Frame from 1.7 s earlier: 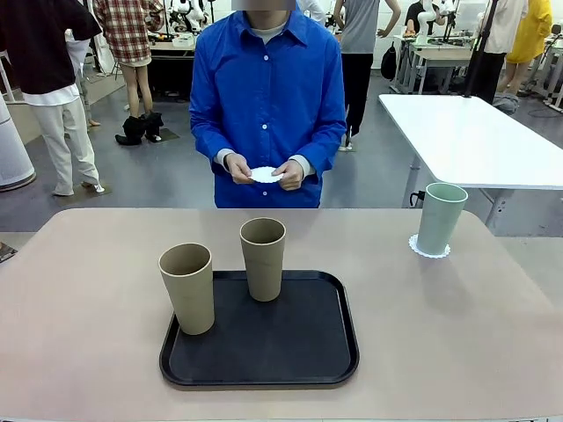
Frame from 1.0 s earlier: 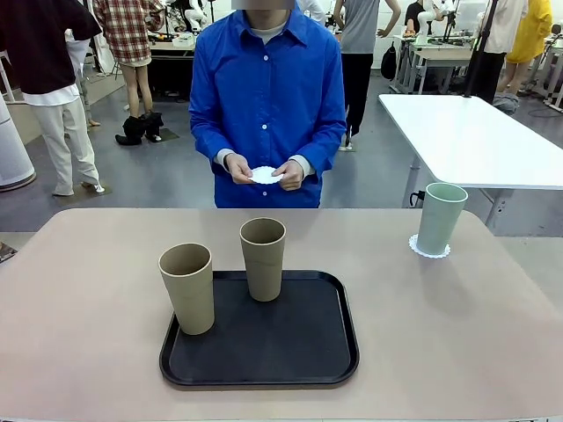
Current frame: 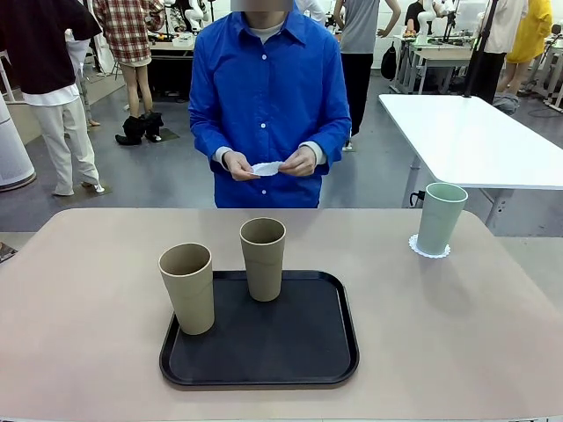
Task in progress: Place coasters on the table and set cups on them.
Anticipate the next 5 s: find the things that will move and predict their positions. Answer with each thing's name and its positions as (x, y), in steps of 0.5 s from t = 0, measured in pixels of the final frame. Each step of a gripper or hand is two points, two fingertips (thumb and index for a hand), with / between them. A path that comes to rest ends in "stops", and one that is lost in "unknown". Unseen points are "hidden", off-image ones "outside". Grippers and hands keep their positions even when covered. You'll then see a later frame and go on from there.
white paper coaster: (270, 168) (269, 216) (269, 237) stops
white paper coaster: (263, 170) (260, 167) (257, 167) (252, 171) (245, 174) (239, 175) (245, 175) (257, 173) stops
hand on the left: (252, 171)/(259, 177) (251, 169)/(258, 174) (249, 169)/(255, 174) (243, 171)/(249, 177) (235, 175)/(241, 180) (231, 175)/(237, 181) (238, 175)/(241, 182) (252, 173)/(252, 181) stops
hand on the right: (279, 169)/(284, 172) (279, 209)/(284, 216) (280, 226)/(286, 235) (261, 192)/(266, 194) (247, 174)/(247, 181) (243, 176)/(245, 182) (248, 177)/(250, 182) (261, 175)/(263, 181) (264, 174)/(268, 179) stops
robot's right gripper: outside outside outside outside outside outside outside outside outside (440, 167)/(437, 177) (375, 216)/(367, 236)

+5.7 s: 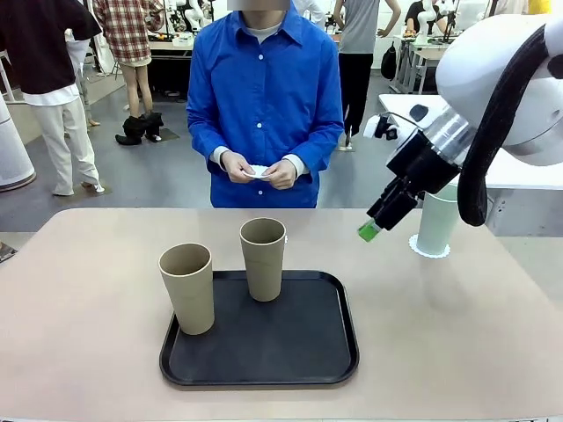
robot's right gripper: (372, 217)/(364, 236) (360, 191)/(355, 210) (339, 225)/(341, 249) (335, 230)/(337, 254) (331, 232)/(334, 255) (310, 246)/(315, 272) (291, 253)/(296, 280) (285, 257)/(289, 284) (279, 257)/(282, 284) (273, 258)/(277, 284) (269, 254)/(272, 280)

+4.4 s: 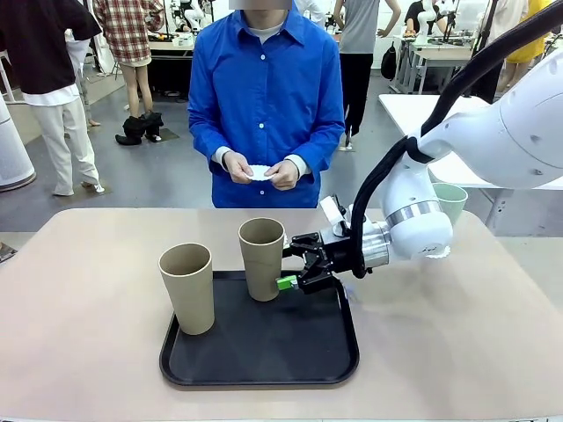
tan cup: (262, 258) (261, 258) (260, 258) (259, 258) (258, 258) (252, 240) (244, 213) (245, 201) (255, 186) (260, 175) (263, 172)
robot's right gripper: (274, 258)/(278, 284) (270, 255)/(273, 281) (264, 255)/(267, 281) (256, 260)/(258, 280) (255, 259)/(257, 279) (253, 238)/(253, 258) (241, 205)/(240, 228) (244, 206)/(242, 228) (260, 186)/(257, 202) (258, 175)/(255, 189) (259, 175)/(256, 189)

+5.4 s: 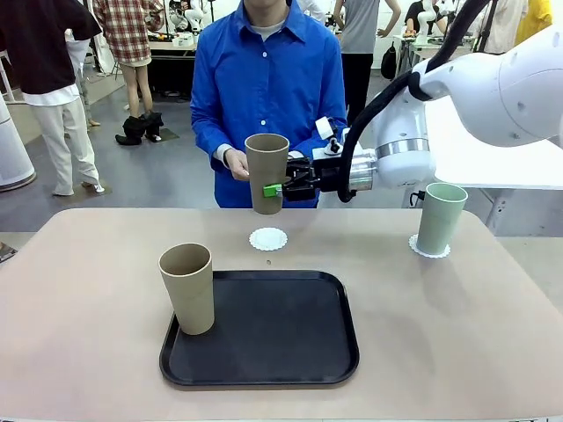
tan cup: (267, 173) (270, 186) (268, 196) (268, 200) (267, 205) (266, 207) (265, 209) stops
robot's right gripper: (266, 176)/(264, 191) (273, 186)/(272, 201) (267, 198)/(266, 211) (268, 202)/(266, 215) (267, 207)/(266, 219) (265, 209)/(264, 221) (263, 212)/(262, 224) (265, 212)/(264, 226) stops

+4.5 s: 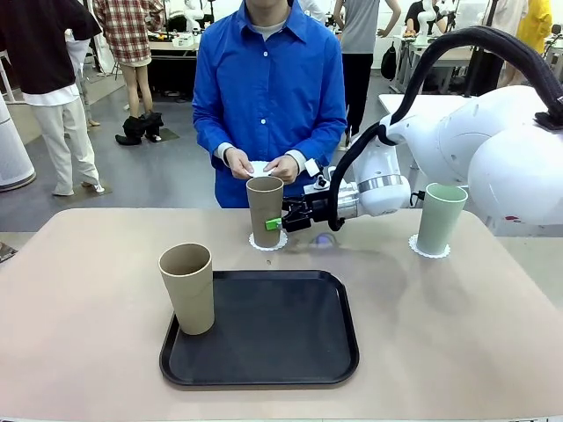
robot's right gripper: (267, 211)/(266, 225) (267, 211)/(267, 226) (271, 215)/(272, 229) (277, 214)/(277, 228) (285, 210)/(285, 226) (295, 215)/(297, 231) (319, 192)/(313, 206) (371, 194)/(348, 210) (378, 191)/(350, 207) stops

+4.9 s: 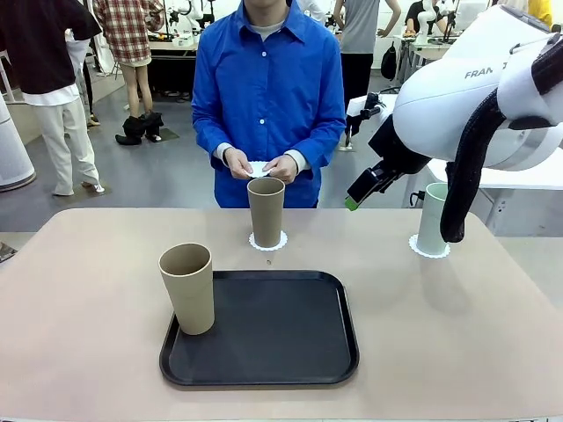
white paper coaster: (258, 170) (258, 170) (258, 170) (259, 170) (259, 170) (258, 170) (258, 171) (259, 171) (200, 200) (140, 228) (93, 251)
hand on the left: (252, 172)/(251, 178) (252, 172)/(251, 178) (252, 172)/(251, 178) (252, 172)/(252, 178) (252, 172)/(252, 178) (252, 173)/(250, 179) (251, 172)/(249, 179) (251, 171)/(249, 179) (191, 198)/(186, 202) (132, 225)/(124, 225) (99, 241)/(89, 238)
hand on the right: (263, 170)/(269, 176) (263, 170)/(270, 176) (264, 170)/(270, 176) (264, 170)/(270, 176) (264, 170)/(270, 176) (263, 170)/(269, 177) (264, 171)/(269, 177) (266, 171)/(268, 177) (262, 165)/(262, 173) (258, 160)/(255, 169) (254, 156)/(249, 167)
robot's right gripper: (378, 190)/(349, 206) (423, 197)/(389, 209) (551, 229)/(502, 230) (547, 234)/(502, 229) outside/(554, 208) (560, 266)/(560, 225) stops

